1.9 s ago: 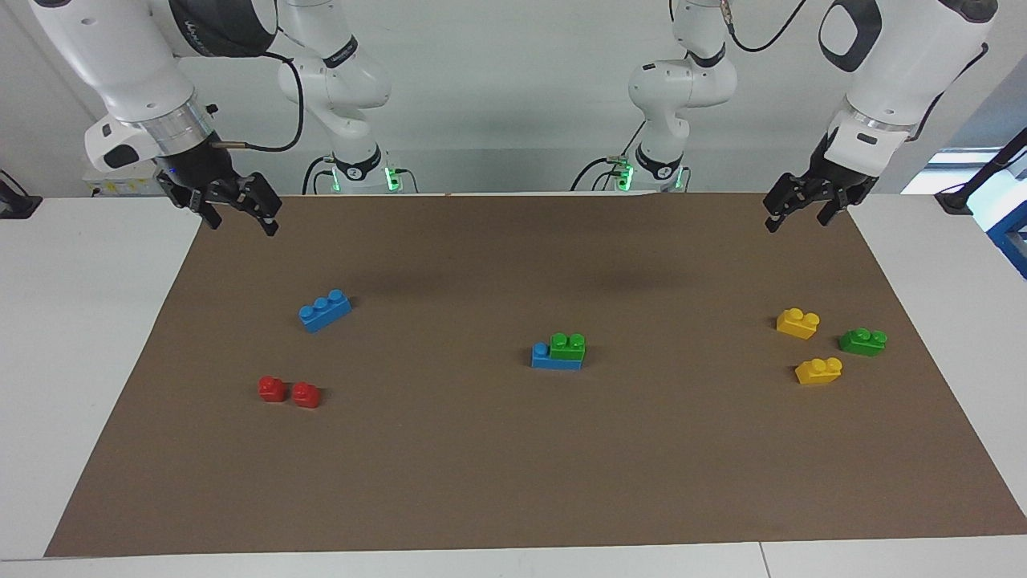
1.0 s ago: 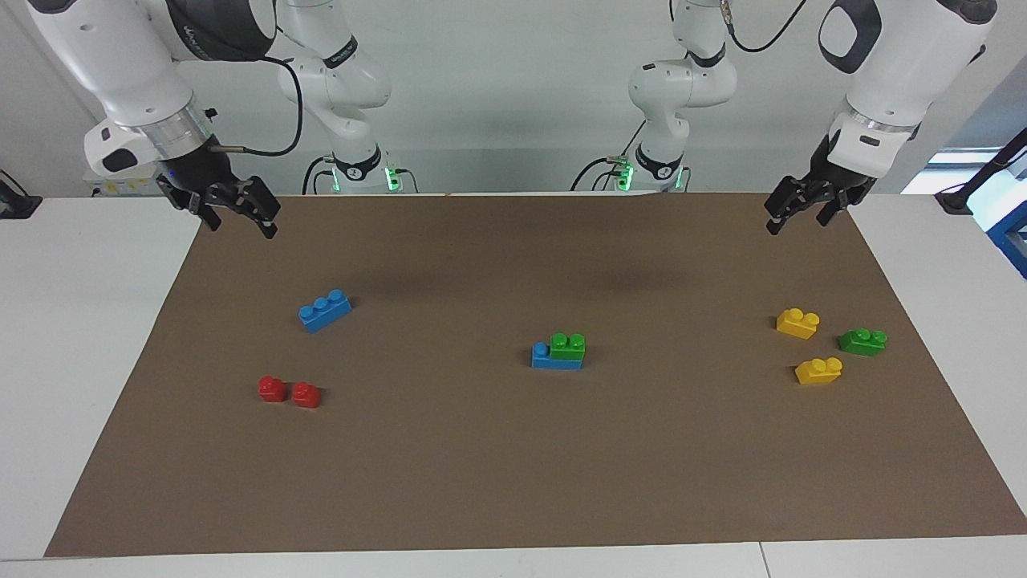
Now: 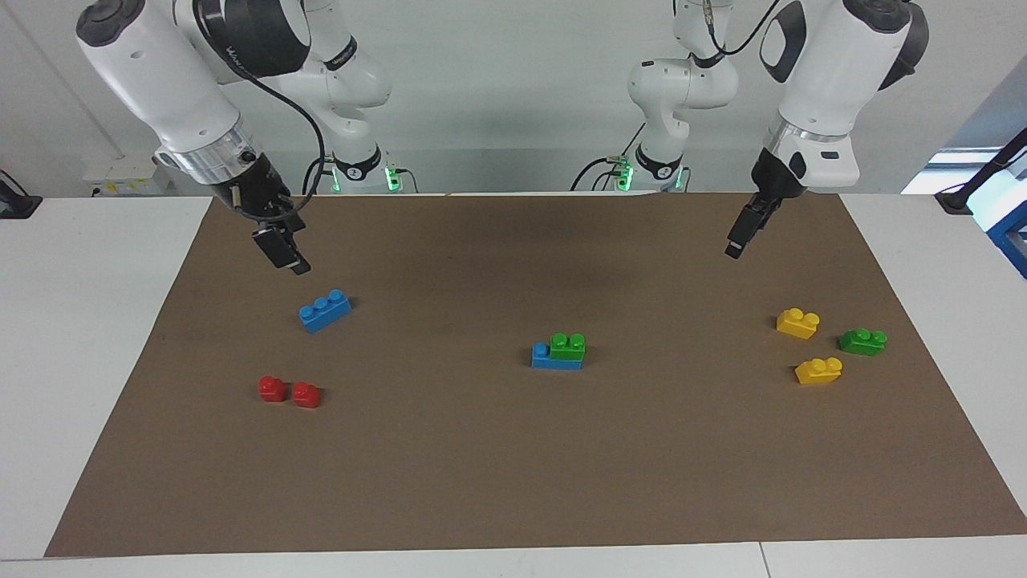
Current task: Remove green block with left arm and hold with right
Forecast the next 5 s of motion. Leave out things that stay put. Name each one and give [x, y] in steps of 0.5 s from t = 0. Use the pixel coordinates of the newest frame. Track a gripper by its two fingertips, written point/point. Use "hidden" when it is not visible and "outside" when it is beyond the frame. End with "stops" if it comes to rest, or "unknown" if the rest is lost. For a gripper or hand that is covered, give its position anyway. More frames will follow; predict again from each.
robot's left gripper: [737, 253]/[760, 227] [700, 272]/[703, 239] [657, 282]/[651, 246] [624, 294]/[618, 256] [611, 313]/[601, 274] [602, 331]/[590, 292] [595, 355]/[583, 315] [595, 359]/[581, 318] [595, 361]/[579, 322] [595, 363]/[577, 324] [589, 364]/[571, 325]
robot's right gripper: [299, 230]/[303, 269] [329, 255]/[329, 297] [353, 274]/[347, 320] [397, 296]/[393, 343] [446, 302]/[449, 346] [474, 318]/[478, 361] [509, 332]/[512, 373] [525, 340]/[527, 380] [539, 342]/[540, 381] stops

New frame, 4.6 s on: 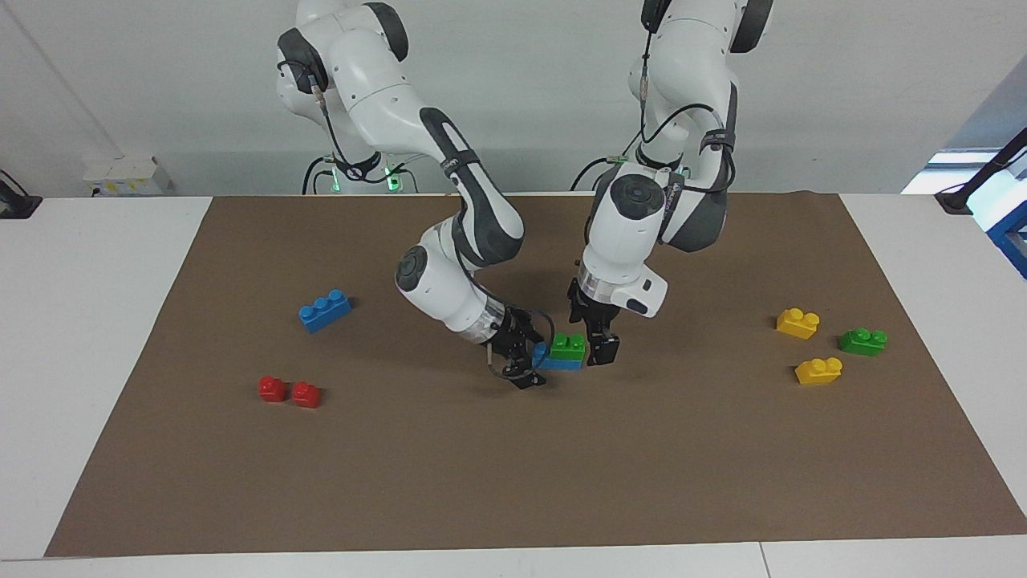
green block: [568, 347] [568, 347] [568, 349] [568, 350] [570, 350] [573, 348] [574, 346] [578, 338] [590, 312] [613, 300] [701, 313]
long blue block: [557, 358] [557, 358] [558, 361] [559, 363] [562, 361] [565, 361] [567, 360] [569, 358] [570, 358] [570, 359] [499, 340]
robot's left gripper: [594, 364]/[576, 325] [588, 364]/[570, 325] [584, 363]/[568, 324] [583, 364]/[567, 325] [578, 366]/[563, 328] [576, 362]/[566, 337] [575, 359]/[569, 344] [578, 354]/[573, 339] [594, 324]/[587, 309] [639, 313]/[636, 297] [713, 324]/[713, 308]
robot's right gripper: [539, 343]/[541, 382] [538, 345]/[540, 384] [541, 350]/[543, 381] [545, 360]/[546, 374] [548, 359]/[549, 373] [552, 359]/[553, 373] [554, 358]/[555, 371] [555, 357]/[556, 371] [554, 358]/[556, 371] [555, 361]/[556, 375] [498, 341]/[499, 356]

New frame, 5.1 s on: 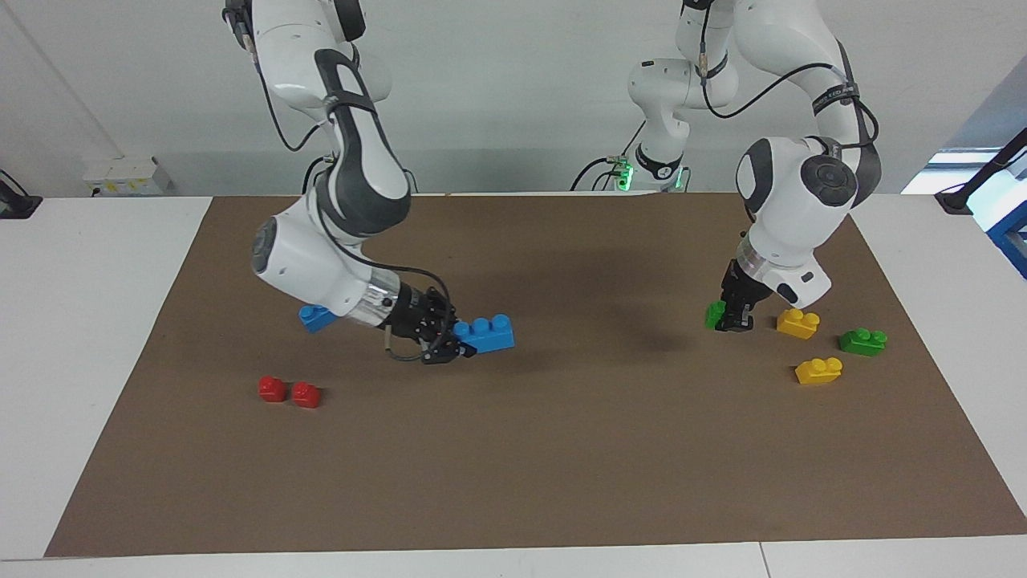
green block: [721, 316] [751, 328] [746, 342] [745, 345] [745, 347] stops
long blue block: [483, 336] [395, 325] [377, 326] [357, 329] [349, 334] [344, 338] [340, 343] stops
robot's left gripper: [721, 329]/[720, 313] [752, 340]/[751, 326] [744, 354]/[745, 340] [743, 357]/[745, 344] [743, 359]/[745, 347] [747, 361]/[750, 346] [745, 367]/[754, 335] [765, 348]/[774, 315] [793, 312]/[822, 289] [804, 269]/[854, 260] [797, 257]/[851, 251]
robot's right gripper: [471, 337]/[473, 353] [383, 330]/[386, 344] [368, 331]/[371, 344] [344, 337]/[347, 349] [337, 343]/[340, 355] [339, 345]/[342, 357] [333, 347]/[336, 358] [326, 340]/[333, 367] [321, 335]/[327, 368] [302, 325]/[315, 355] [255, 305]/[284, 329]

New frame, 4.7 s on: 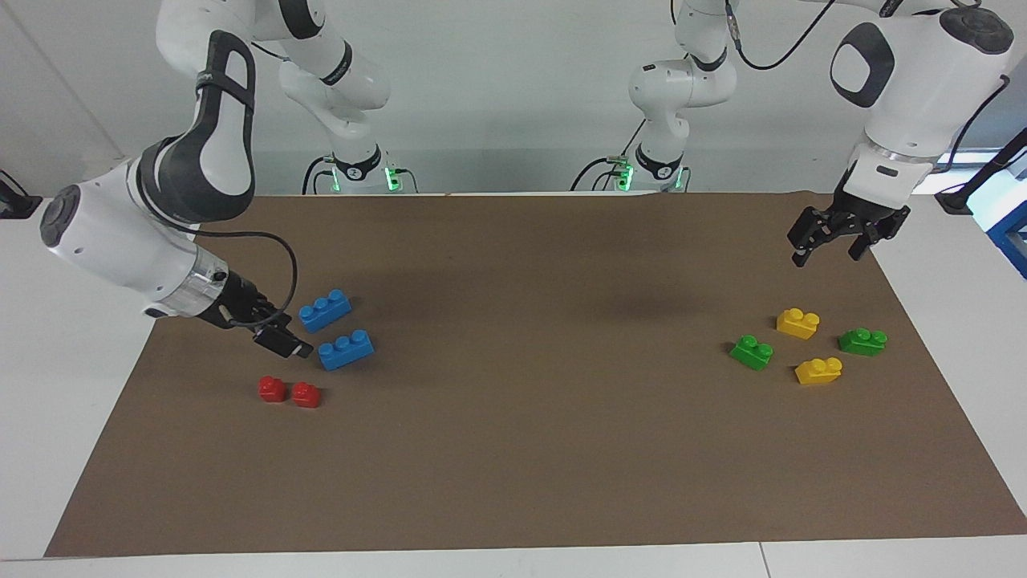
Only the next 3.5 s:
robot's left gripper: [802, 262]/[854, 256] [796, 255]/[849, 249] [788, 243]/[841, 238] [788, 246]/[841, 240] [788, 245]/[840, 239] [795, 230]/[848, 224] stops
robot's right gripper: [289, 323]/[309, 351] [229, 278]/[265, 297] [207, 239]/[248, 254] [181, 238]/[233, 246] [190, 242]/[242, 249] [208, 244]/[260, 250] [235, 244]/[289, 246] [247, 244]/[302, 245]

